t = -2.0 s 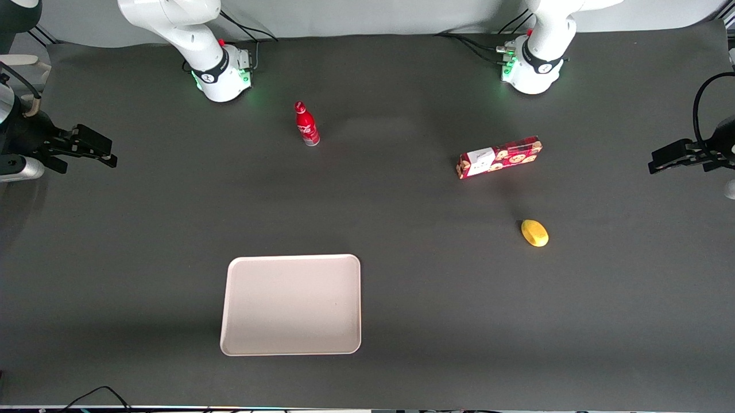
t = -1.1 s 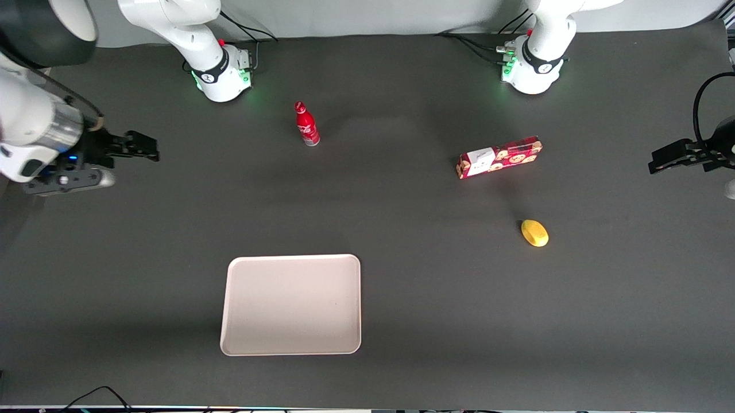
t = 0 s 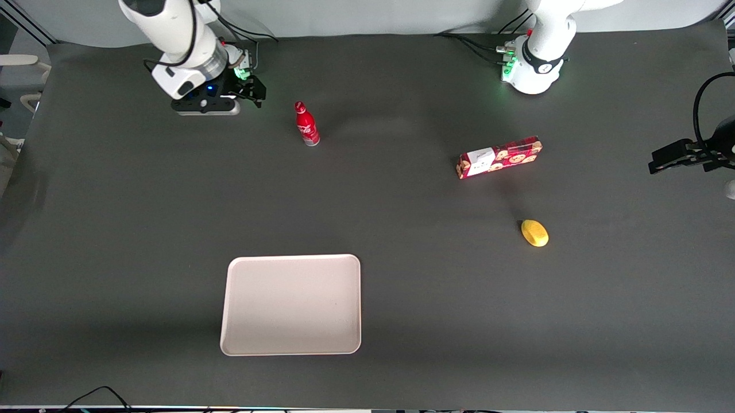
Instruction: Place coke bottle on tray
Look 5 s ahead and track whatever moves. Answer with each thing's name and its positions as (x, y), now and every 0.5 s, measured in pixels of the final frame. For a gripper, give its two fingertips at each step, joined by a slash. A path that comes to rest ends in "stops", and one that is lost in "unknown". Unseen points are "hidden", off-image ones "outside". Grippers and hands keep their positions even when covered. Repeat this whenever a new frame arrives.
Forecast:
gripper: (223, 105)/(259, 104) (253, 98)/(287, 97) (267, 99)/(299, 99) (276, 102)/(307, 101) (280, 107)/(311, 106) (284, 111)/(315, 109) (285, 110)/(315, 109) (287, 111)/(312, 110) (292, 112)/(308, 111) stops

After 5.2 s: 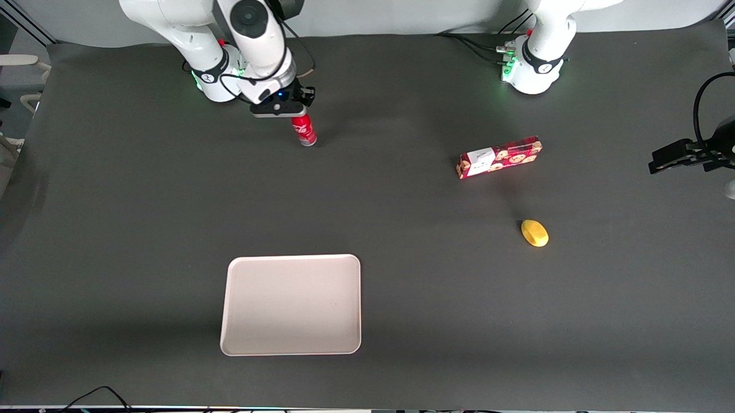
red coke bottle: (302, 125) (264, 157) (234, 217) (214, 268) (228, 287) (231, 295) stops
gripper: (291, 110)/(301, 110) (246, 141)/(259, 142) (206, 216)/(220, 217) (192, 261)/(205, 262) (207, 281)/(219, 282) (209, 288)/(222, 289) (186, 289)/(222, 290) (133, 246)/(177, 249) (71, 201)/(116, 203) (72, 185)/(113, 187) (82, 179)/(122, 181)

